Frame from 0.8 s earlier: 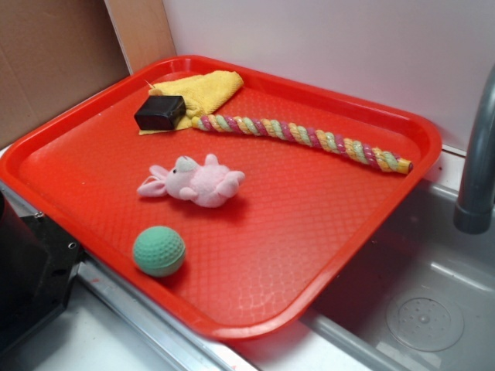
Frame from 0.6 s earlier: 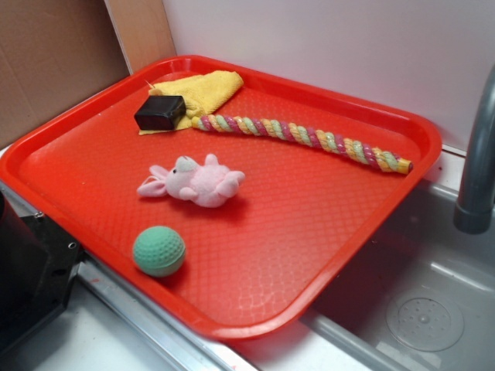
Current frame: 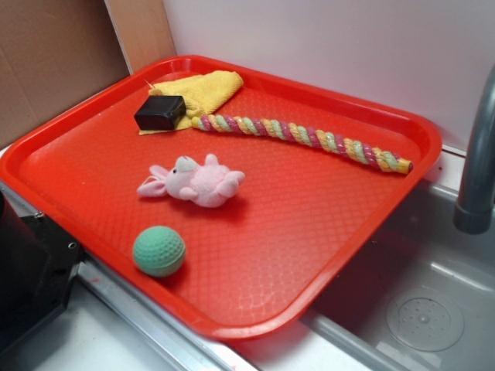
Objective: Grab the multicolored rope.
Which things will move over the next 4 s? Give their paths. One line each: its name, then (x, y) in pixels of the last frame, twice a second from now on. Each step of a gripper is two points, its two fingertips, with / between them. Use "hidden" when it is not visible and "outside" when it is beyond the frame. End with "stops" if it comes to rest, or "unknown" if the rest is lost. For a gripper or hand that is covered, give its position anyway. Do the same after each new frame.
multicolored twisted rope: (303, 136) (303, 136) (303, 136) (303, 136) (303, 136) (302, 135) (299, 132) (295, 128) (260, 101)
robot's right gripper: outside outside/(79, 9) (145, 21)/(153, 48) (213, 64)/(213, 101) (230, 102)/(225, 139) (233, 115)/(226, 143) (230, 124)/(227, 137) (228, 123)/(226, 135) (179, 54)/(187, 66)

